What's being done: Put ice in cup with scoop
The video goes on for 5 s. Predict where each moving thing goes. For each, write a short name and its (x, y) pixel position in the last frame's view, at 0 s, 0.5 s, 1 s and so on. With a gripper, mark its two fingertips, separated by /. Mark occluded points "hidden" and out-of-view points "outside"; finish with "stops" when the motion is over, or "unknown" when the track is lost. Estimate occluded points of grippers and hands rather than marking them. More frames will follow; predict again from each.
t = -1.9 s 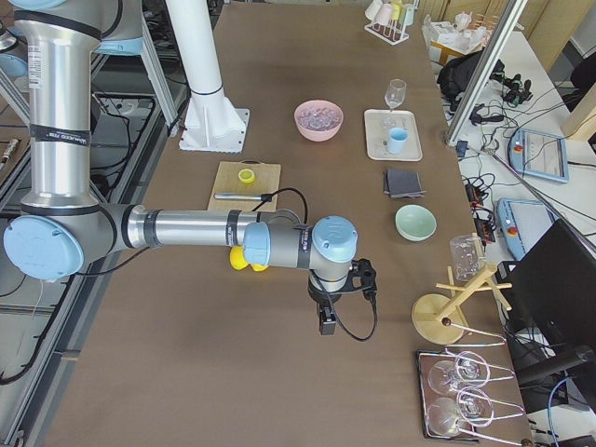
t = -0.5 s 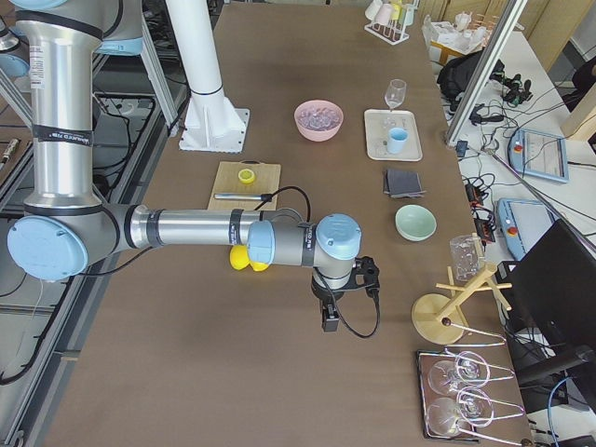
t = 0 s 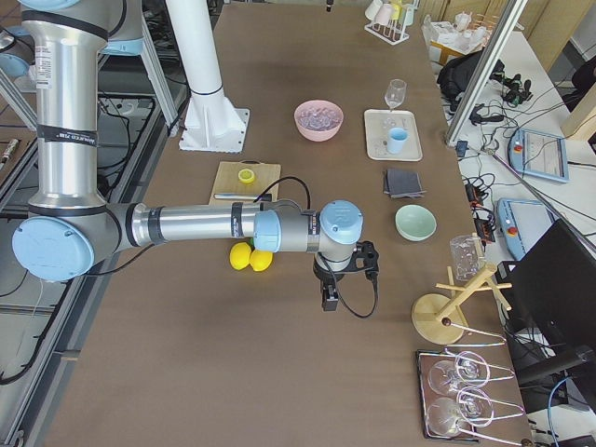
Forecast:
metal scoop: hidden hidden (329, 239) (329, 239) (329, 239) (329, 239) (328, 237) (327, 230) (326, 224) (330, 205) (336, 180)
robot's left gripper: (331, 9)/(327, 16) (334, 20)/(328, 25) (339, 32)/(329, 36) (336, 46)/(323, 50) (338, 51)/(324, 54) (334, 58)/(319, 59) (326, 67)/(308, 66) (313, 77)/(294, 74) (316, 82)/(297, 81) (327, 89)/(308, 90) (329, 94)/(310, 95)
robot's right gripper: (322, 266)/(324, 297) (317, 236)/(315, 263) (310, 229)/(308, 254) (307, 224)/(304, 248) (302, 224)/(299, 247) (300, 227)/(298, 250) (299, 227)/(297, 247) (294, 235)/(293, 241) (291, 224)/(290, 229) (298, 205)/(298, 210) (310, 197)/(314, 201)

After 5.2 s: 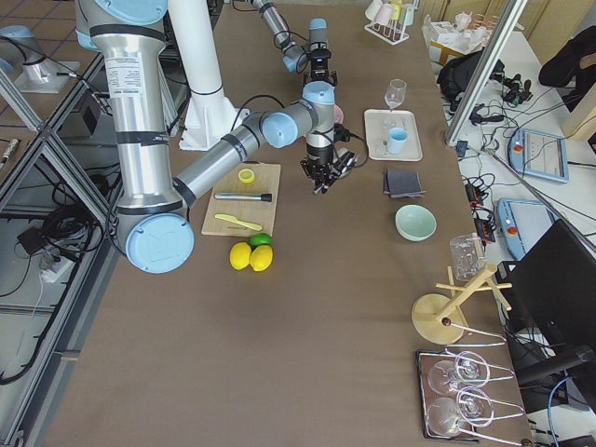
metal scoop: (339, 169) (335, 151) (332, 134) (328, 121) (321, 118) (317, 116) (317, 115) (318, 116) (320, 116) (322, 116) (325, 116)
robot's left gripper: (330, 98)/(311, 99) (332, 102)/(313, 103) (330, 108)/(311, 109) (327, 112)/(308, 112) stops
robot's right gripper: (317, 191)/(323, 193) (320, 169)/(325, 170) (322, 151)/(328, 152) (321, 133)/(327, 133) (312, 130)/(318, 131) (308, 132)/(314, 133) (309, 129)/(314, 130) (310, 129)/(315, 130) stops

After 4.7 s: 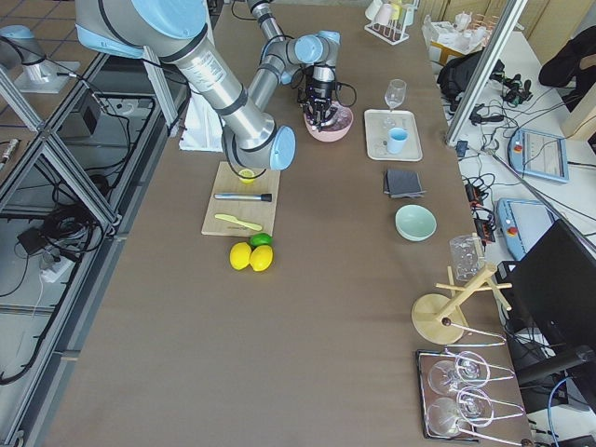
metal scoop: (323, 115) (327, 116) (327, 115) (326, 113) (324, 110) (324, 109) (329, 117) (338, 123) (354, 127) (370, 131) (378, 130)
robot's left gripper: (324, 115)/(305, 115) (333, 113)/(314, 114) (342, 115)/(323, 115) (343, 116)/(324, 116) (343, 116)/(323, 116) (341, 116)/(322, 116) (342, 114)/(323, 114) (341, 107)/(322, 106) (339, 95)/(320, 95) (339, 84)/(320, 86) (340, 72)/(321, 77)
robot's right gripper: (314, 131)/(318, 132) (313, 134)/(318, 135) (310, 134)/(315, 135) (309, 133)/(313, 134) (307, 131)/(311, 133) (307, 125)/(311, 127) (311, 127)/(315, 129) (310, 142)/(313, 145) (322, 142)/(325, 145) (344, 137)/(348, 140) (356, 133)/(359, 136)

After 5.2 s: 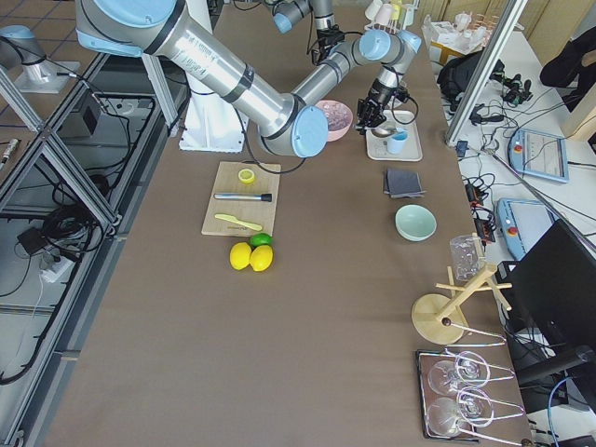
metal scoop: (381, 129) (380, 126) (379, 124) (378, 122) (379, 128) (380, 134) (370, 147) (347, 174) (338, 202) (337, 214) (338, 225)
robot's left gripper: (341, 69)/(323, 75) (345, 64)/(328, 72) (347, 57)/(331, 66) (353, 31)/(341, 41) (345, 3)/(339, 12) outside/(334, 2) outside outside outside stops
robot's right gripper: (357, 132)/(360, 135) (353, 127)/(356, 130) (355, 121)/(359, 125) (357, 120)/(361, 123) (360, 119)/(363, 122) (364, 126)/(367, 129) (339, 149)/(342, 152) (303, 177)/(304, 181) (299, 205)/(299, 209) (307, 224)/(306, 229) (304, 231)/(304, 235)

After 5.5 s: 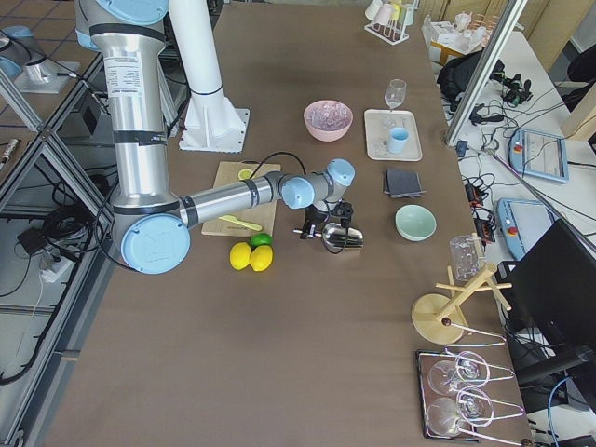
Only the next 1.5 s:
robot's right gripper: (302, 233)/(302, 238) (305, 223)/(303, 240) (324, 209)/(322, 231) (342, 230)/(348, 258)

